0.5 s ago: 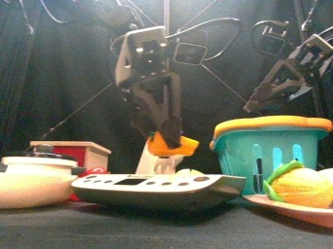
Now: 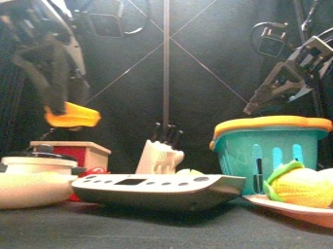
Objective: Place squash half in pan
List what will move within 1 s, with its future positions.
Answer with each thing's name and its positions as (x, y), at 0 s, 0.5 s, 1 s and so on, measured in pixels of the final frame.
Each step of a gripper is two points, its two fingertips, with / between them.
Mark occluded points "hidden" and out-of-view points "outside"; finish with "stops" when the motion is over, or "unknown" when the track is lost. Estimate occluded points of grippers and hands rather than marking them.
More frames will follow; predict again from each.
yellow-orange squash half: (72, 115) (19, 145) (10, 167)
left gripper: (59, 115)/(78, 110) (1, 143)/(32, 146) (0, 165)/(22, 165)
right gripper: (244, 111)/(249, 114) (245, 120)/(249, 123) (245, 121)/(249, 124)

